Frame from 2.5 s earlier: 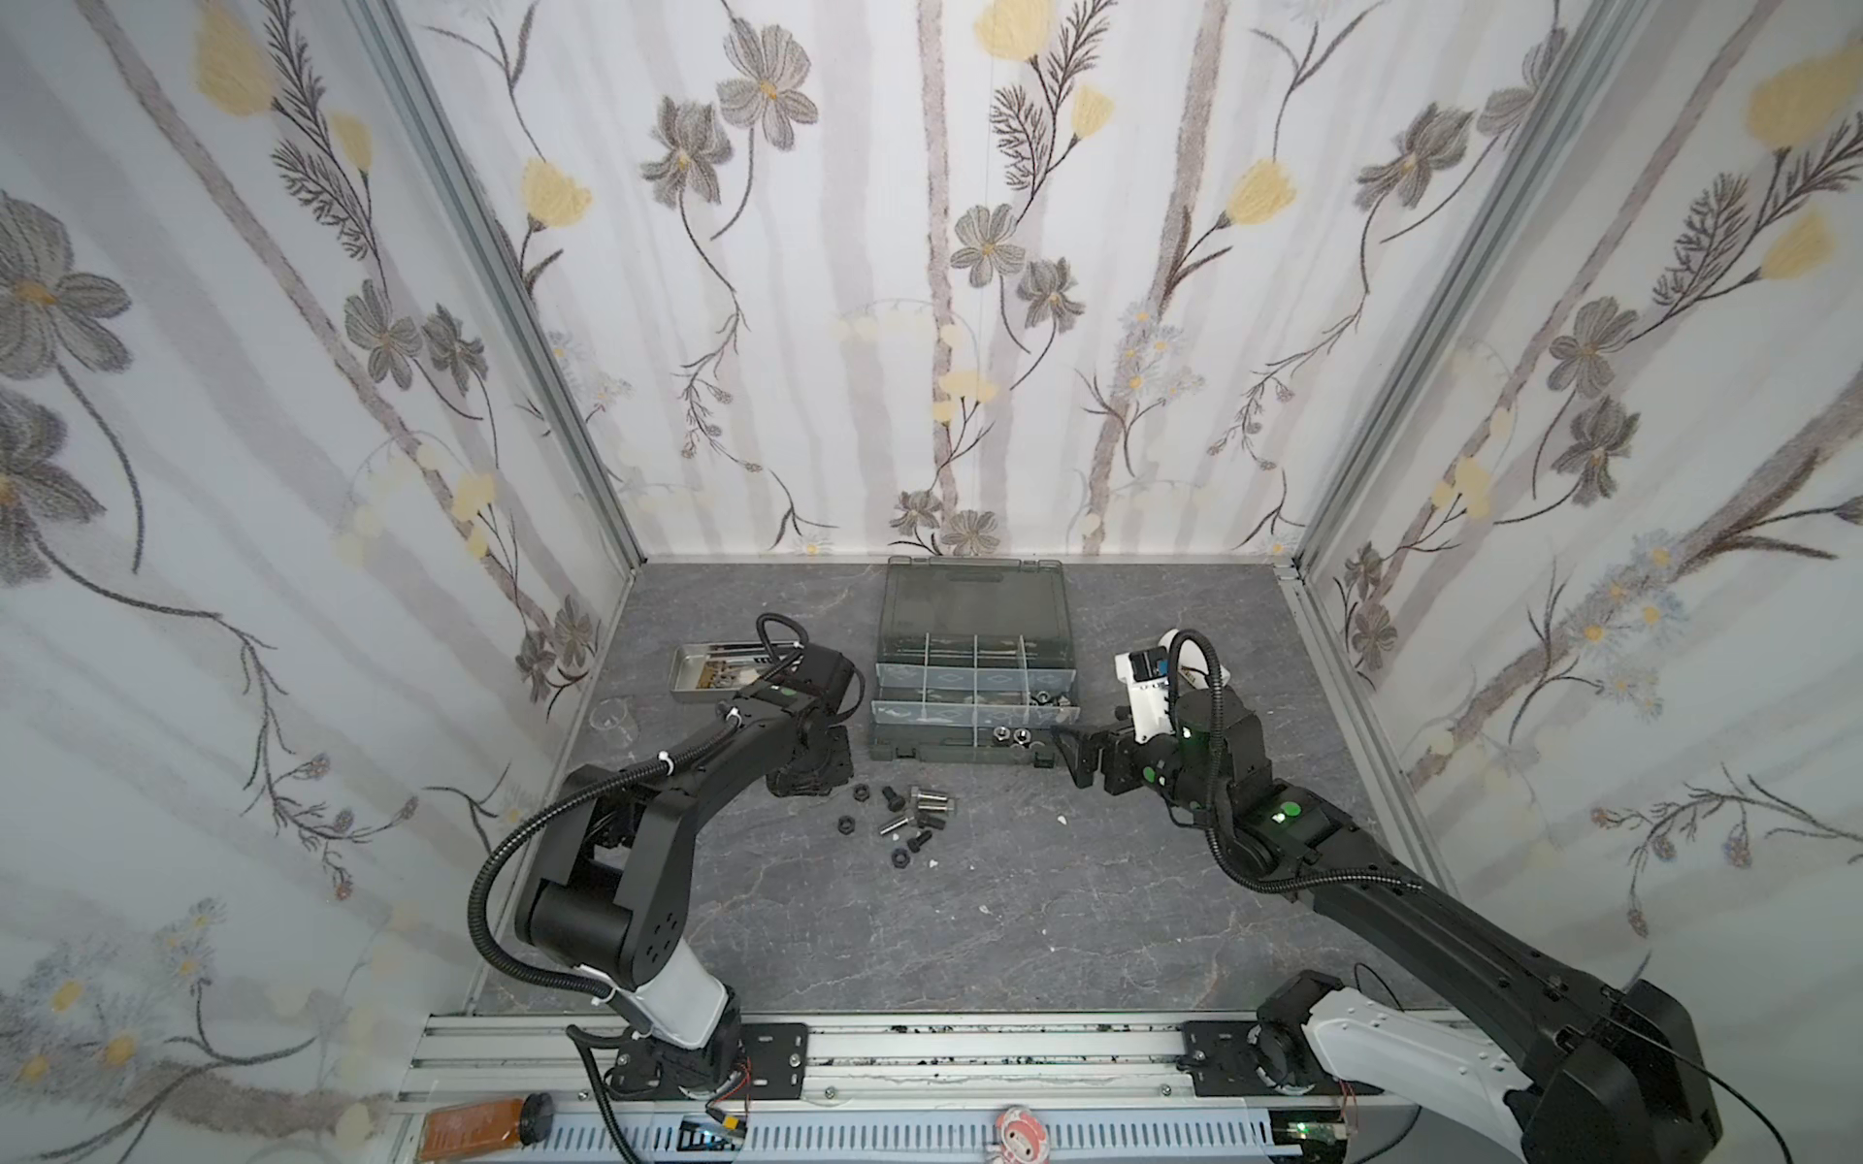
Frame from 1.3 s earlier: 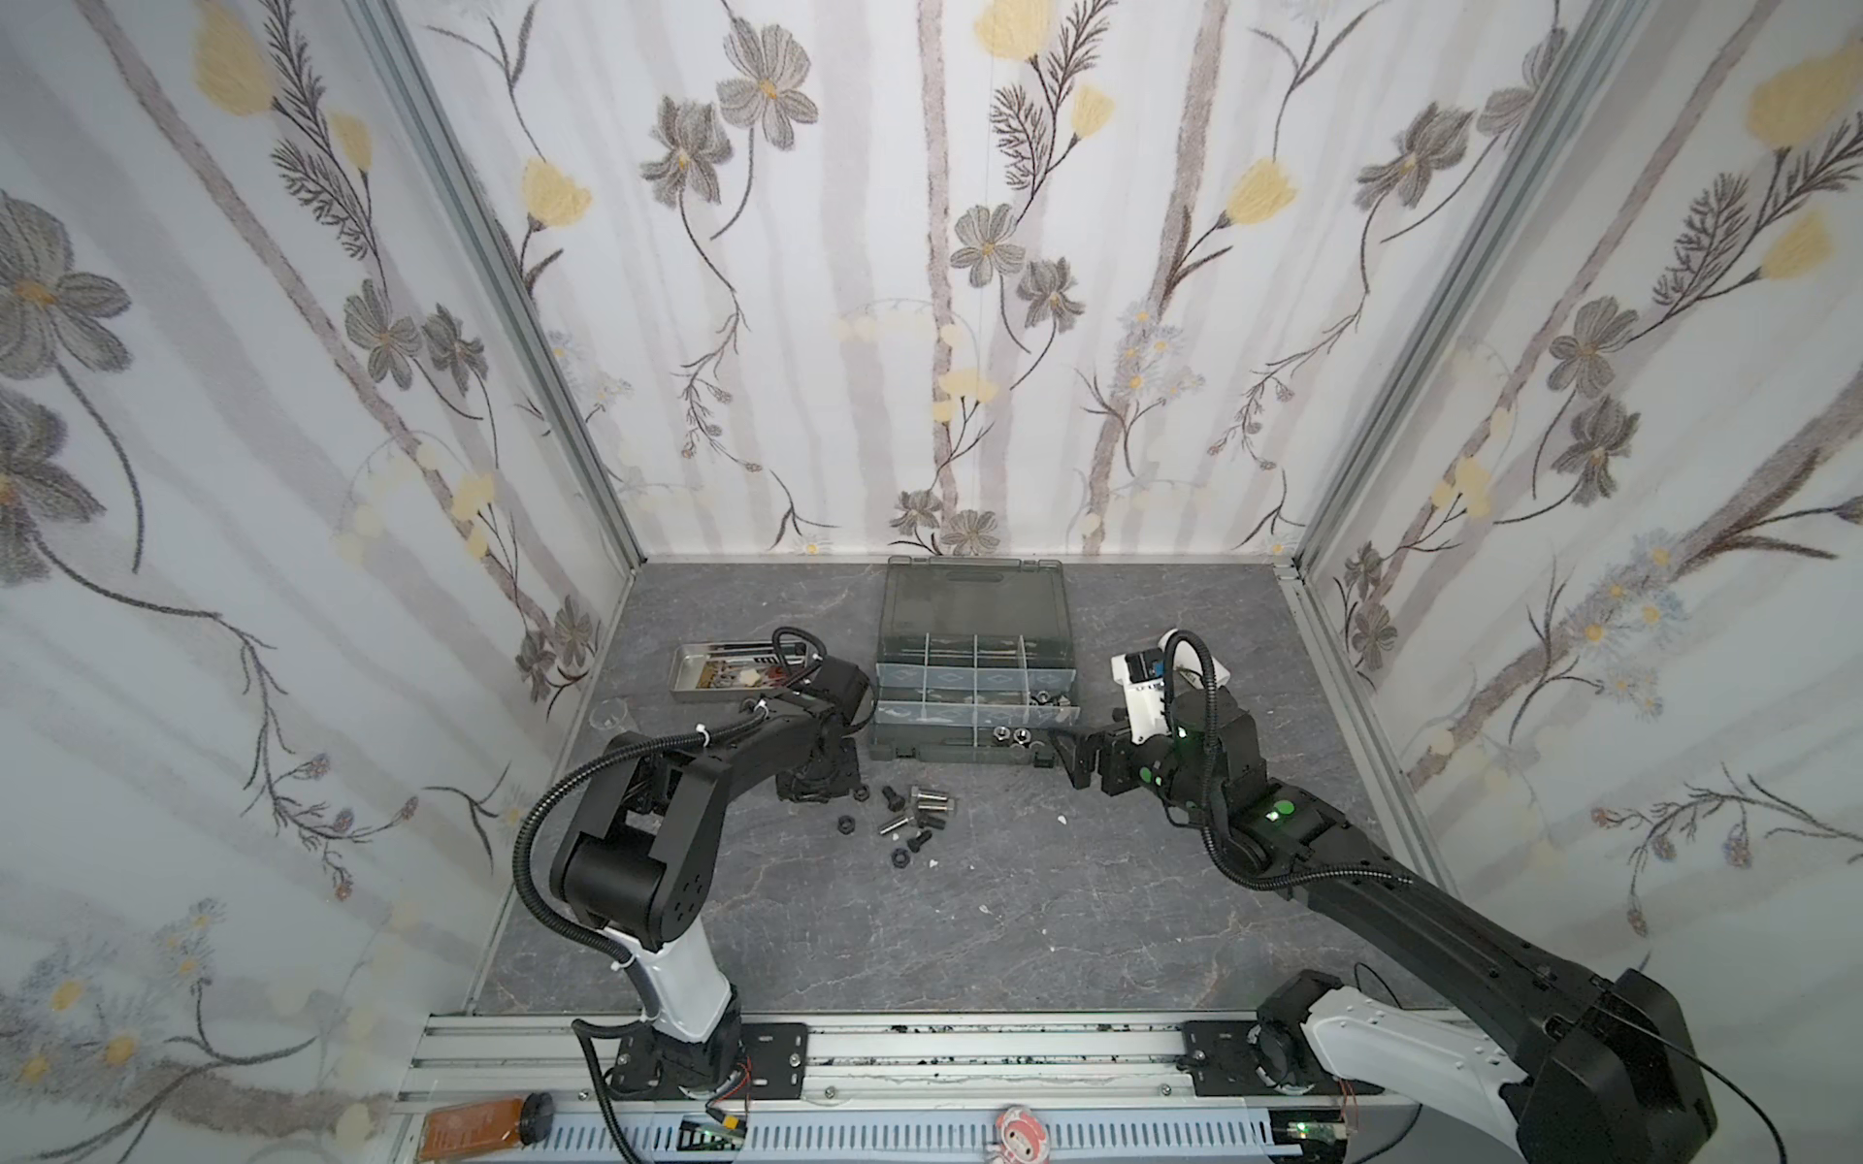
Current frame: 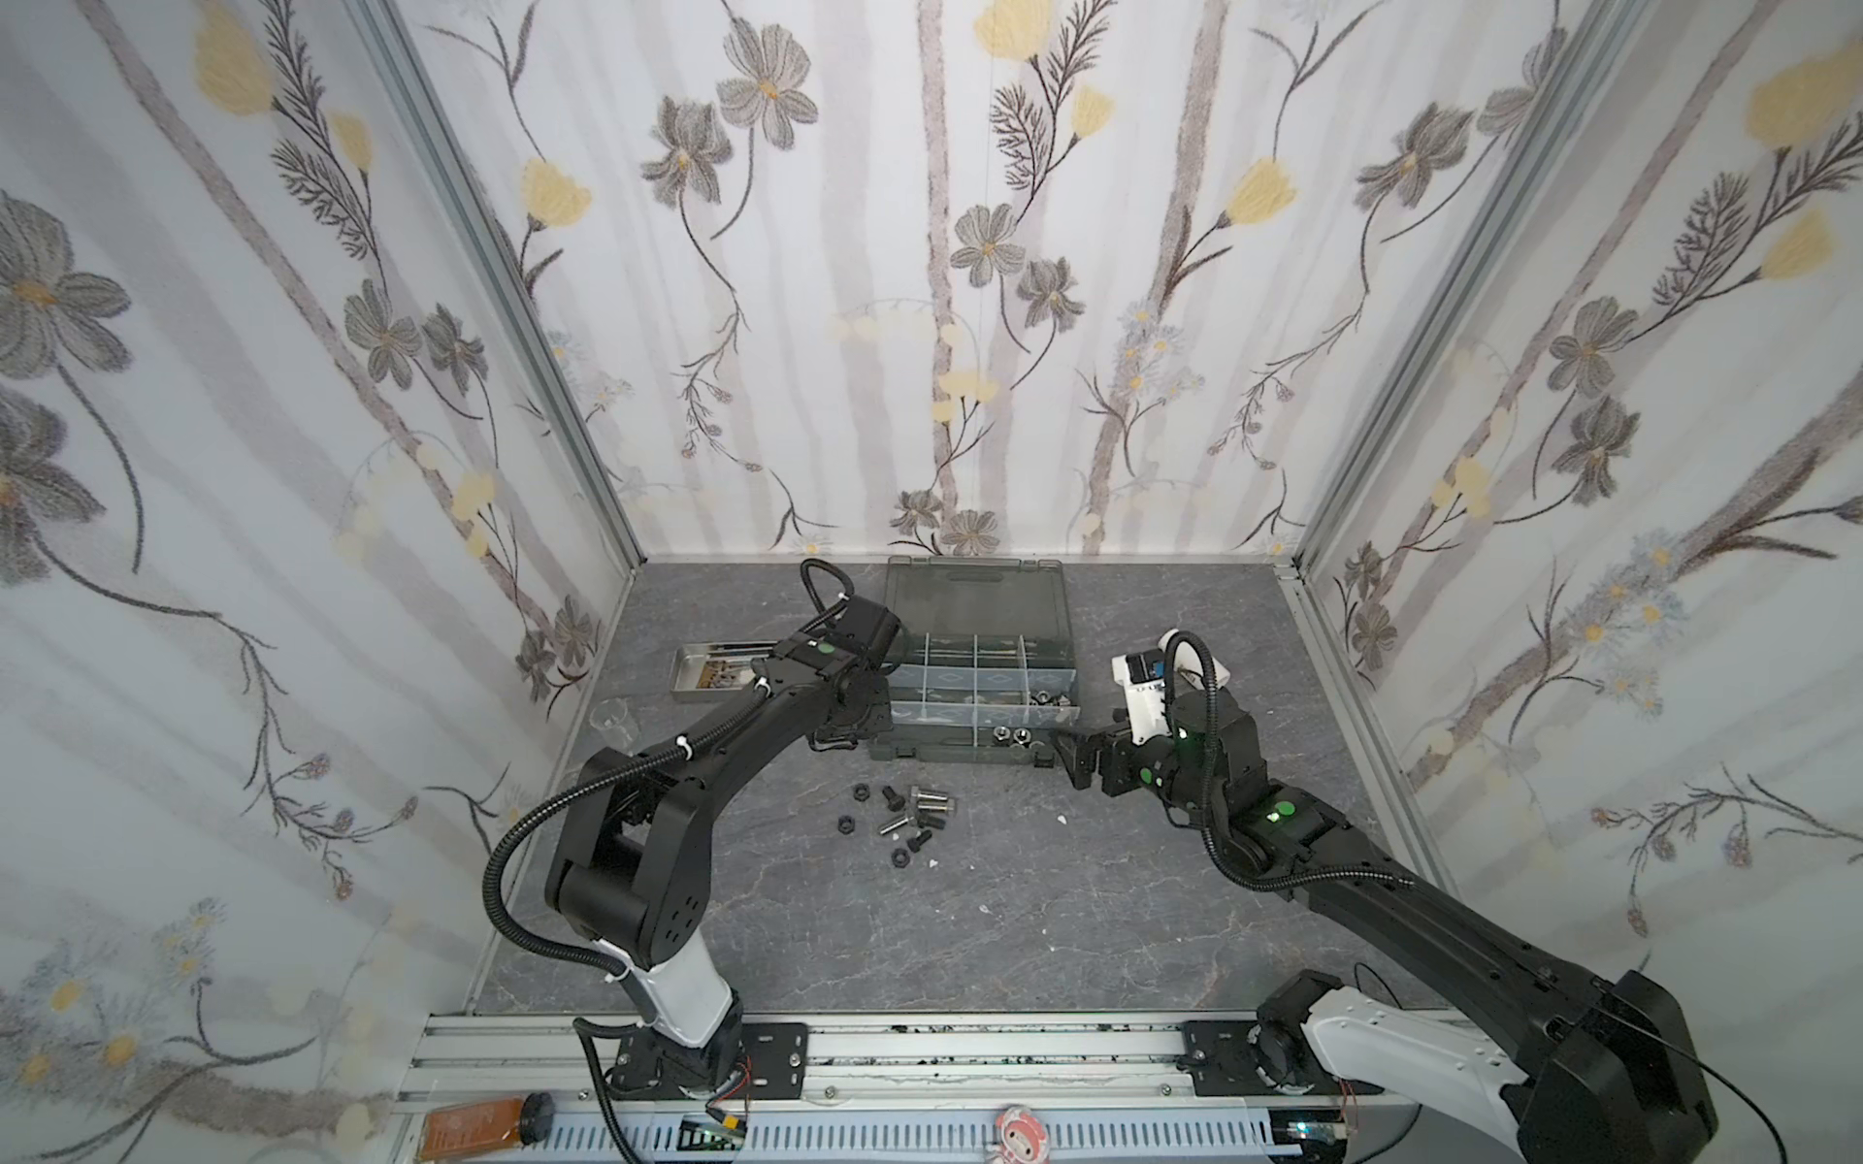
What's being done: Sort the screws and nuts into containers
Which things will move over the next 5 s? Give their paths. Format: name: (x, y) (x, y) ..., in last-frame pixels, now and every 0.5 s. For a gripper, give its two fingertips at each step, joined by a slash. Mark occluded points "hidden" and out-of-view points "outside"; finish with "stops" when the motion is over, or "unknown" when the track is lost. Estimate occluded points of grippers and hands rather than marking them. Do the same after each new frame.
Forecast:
left gripper: (856, 739)/(870, 739) (871, 728)/(890, 728) (887, 718)/(909, 718) (902, 707)/(929, 707) (846, 685)/(852, 716) (774, 699)/(788, 728) (745, 703)/(762, 732) stops
right gripper: (1071, 780)/(1054, 739) (1067, 776)/(1049, 735) (1063, 772)/(1044, 731) (1059, 768)/(1039, 727) (996, 778)/(972, 743) (938, 785)/(915, 754) (890, 797)/(867, 767) (867, 806)/(845, 775) stops

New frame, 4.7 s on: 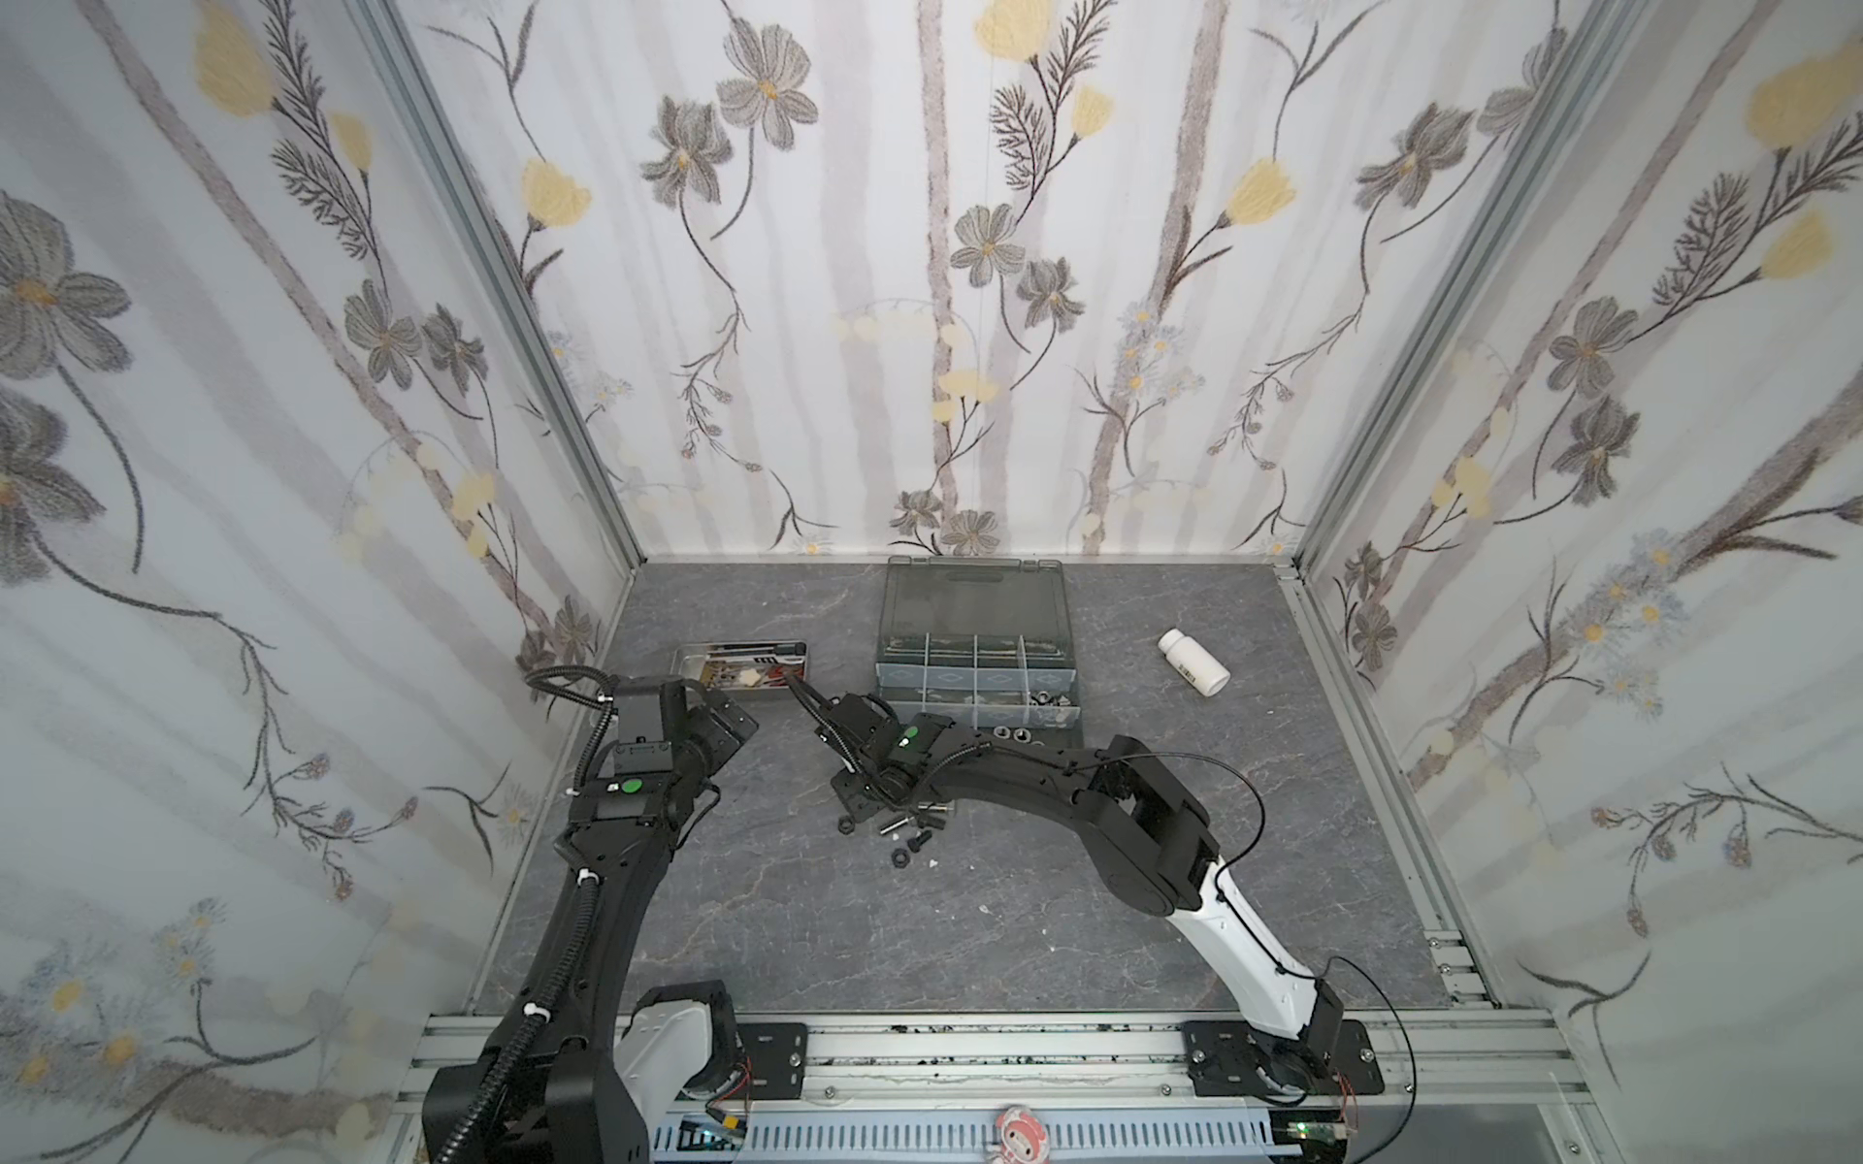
left gripper: (736, 701)/(754, 730) (737, 701)/(755, 730) (742, 701)/(760, 730) (755, 701)/(772, 730) (763, 701)/(777, 730) (793, 703)/(805, 735) (826, 725)/(835, 760) (846, 744)/(853, 779) (862, 760)/(867, 790) (853, 790)/(875, 794) (841, 807)/(869, 804)
right gripper: (862, 806)/(847, 783) (863, 799)/(852, 785) (865, 786)/(853, 772) (892, 750)/(880, 736) (911, 730)/(899, 719) (921, 733)/(902, 710) (953, 750)/(933, 719) (1009, 756)/(992, 719) (1050, 773)/(1035, 733) (1064, 782)/(1051, 741) (1065, 783)/(1054, 742)

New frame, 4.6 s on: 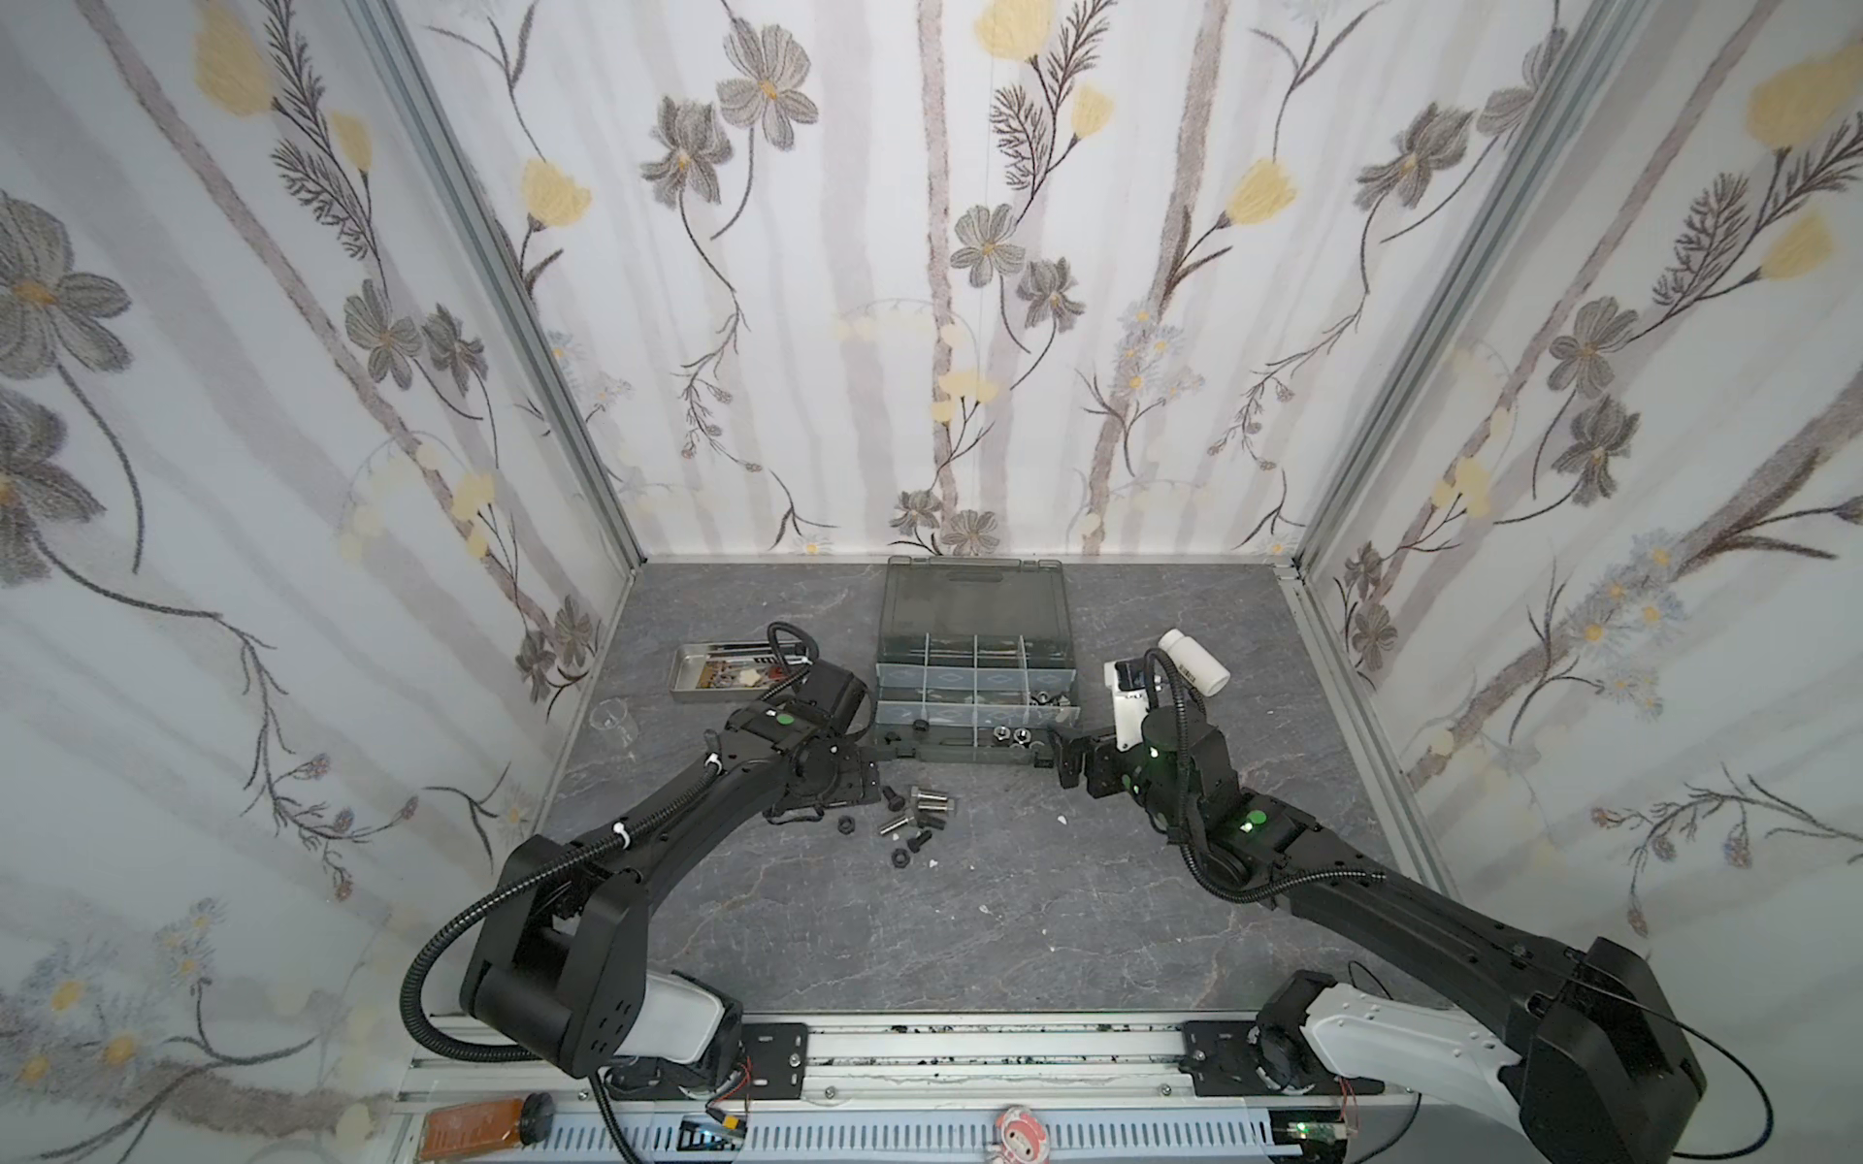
left gripper: (850, 797)/(876, 794) (838, 809)/(867, 806) (835, 814)/(864, 813) (833, 822)/(862, 822) (833, 829)/(861, 829) (838, 827)/(857, 827) (838, 826)/(856, 826) (838, 826)/(856, 826) (855, 793)/(873, 793) (872, 759)/(889, 759) (887, 737)/(904, 737)

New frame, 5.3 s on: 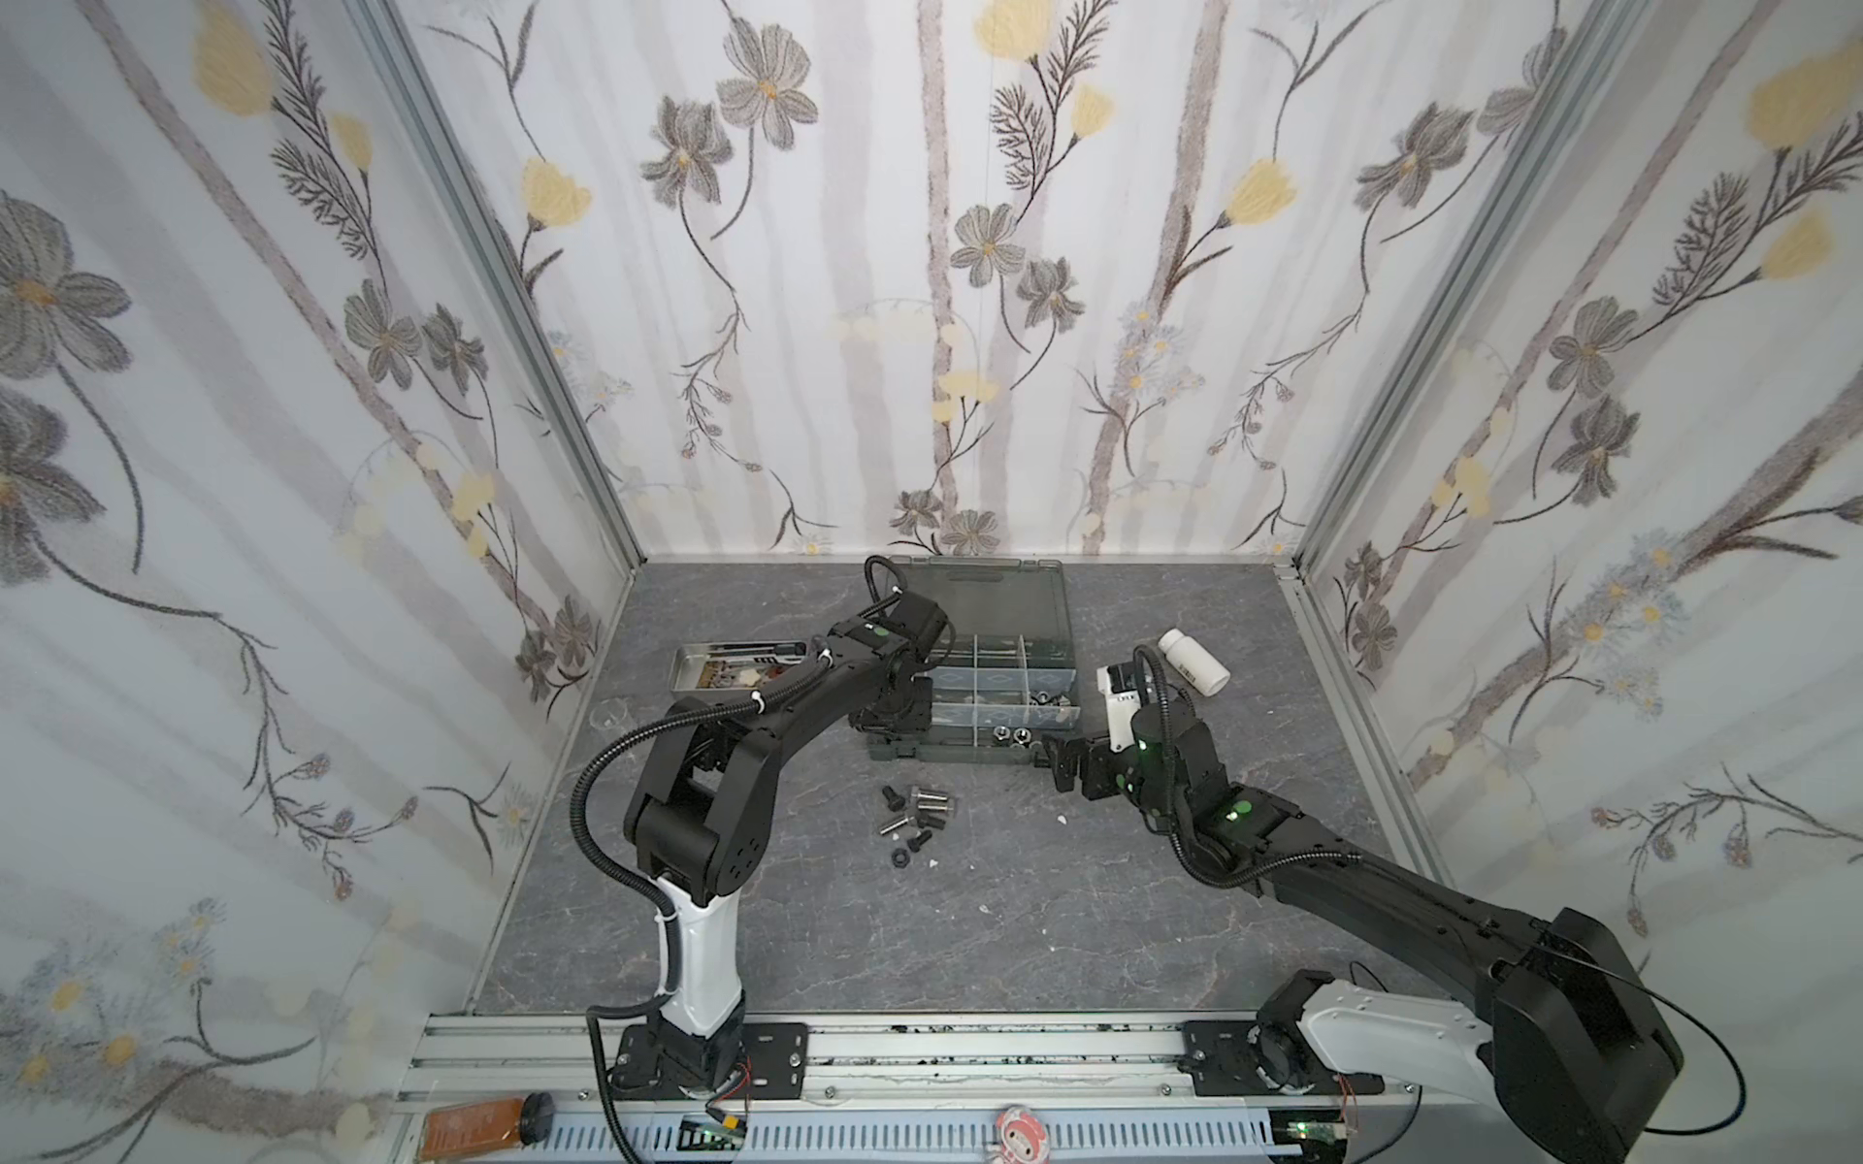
left gripper: (894, 733)/(911, 733) (888, 733)/(917, 733) (885, 764)/(912, 764) (881, 798)/(908, 797) (879, 844)/(908, 841) (877, 863)/(906, 860) (883, 870)/(912, 867) (888, 865)/(917, 865) (891, 861)/(910, 861) (893, 857)/(911, 857) (896, 828)/(913, 828)

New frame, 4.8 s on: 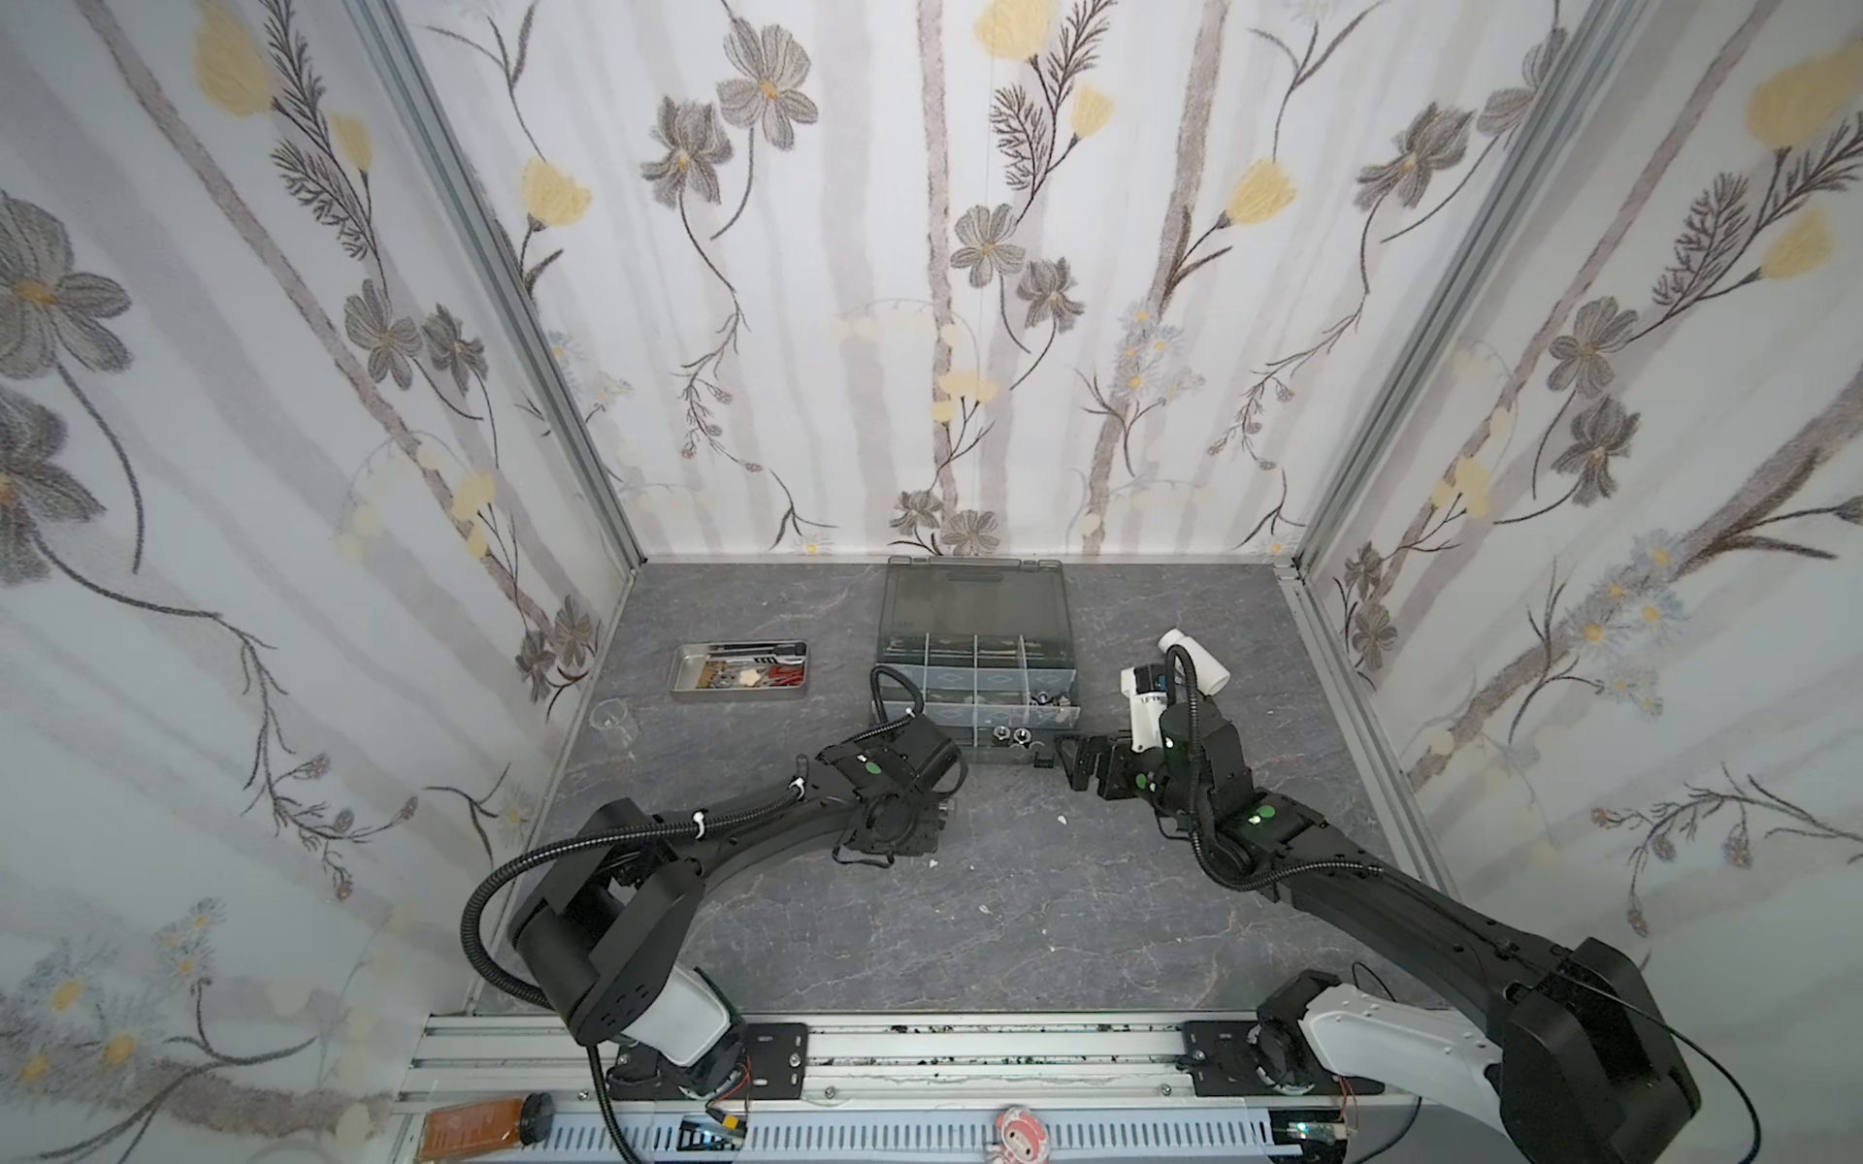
left gripper: (897, 850)/(914, 850) (894, 796)/(912, 796) (891, 748)/(909, 748) (896, 733)/(914, 733) (907, 714)/(931, 714) (894, 698)/(915, 708) (865, 684)/(878, 709) (842, 679)/(850, 714) stops
right gripper: (1071, 786)/(1057, 742) (1064, 791)/(1042, 749) (1059, 800)/(1033, 760) (1056, 809)/(1030, 771) (1054, 809)/(1028, 769) (1032, 815)/(1006, 777) (995, 826)/(970, 792) (954, 830)/(933, 799) (930, 821)/(912, 794) stops

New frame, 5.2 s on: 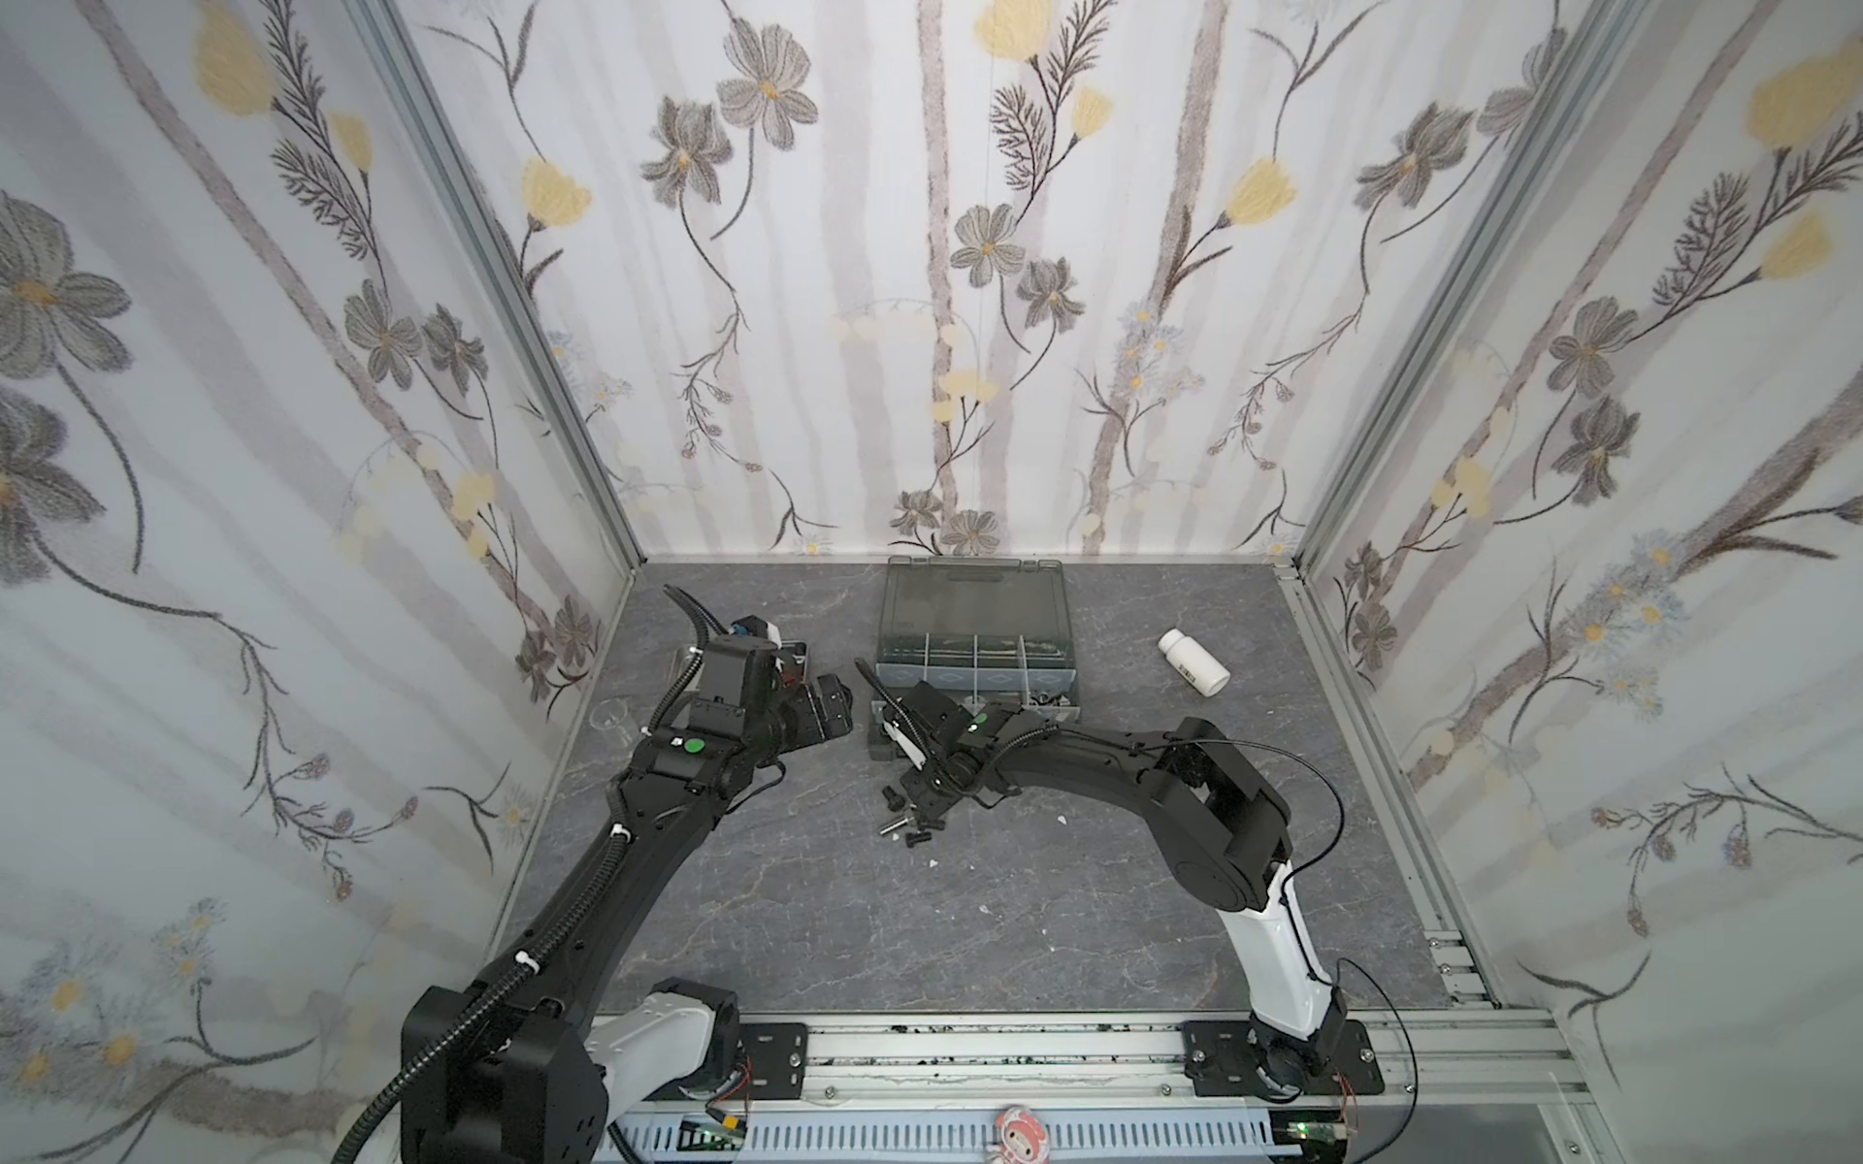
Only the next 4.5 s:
right gripper: (929, 803)/(920, 792) (929, 803)/(920, 792) (929, 792)/(920, 780) (949, 751)/(940, 739) (953, 732)/(945, 720) (958, 713)/(949, 701) (962, 702)/(950, 687) (960, 703)/(943, 680) (951, 724)/(933, 698) (948, 780)/(927, 754)

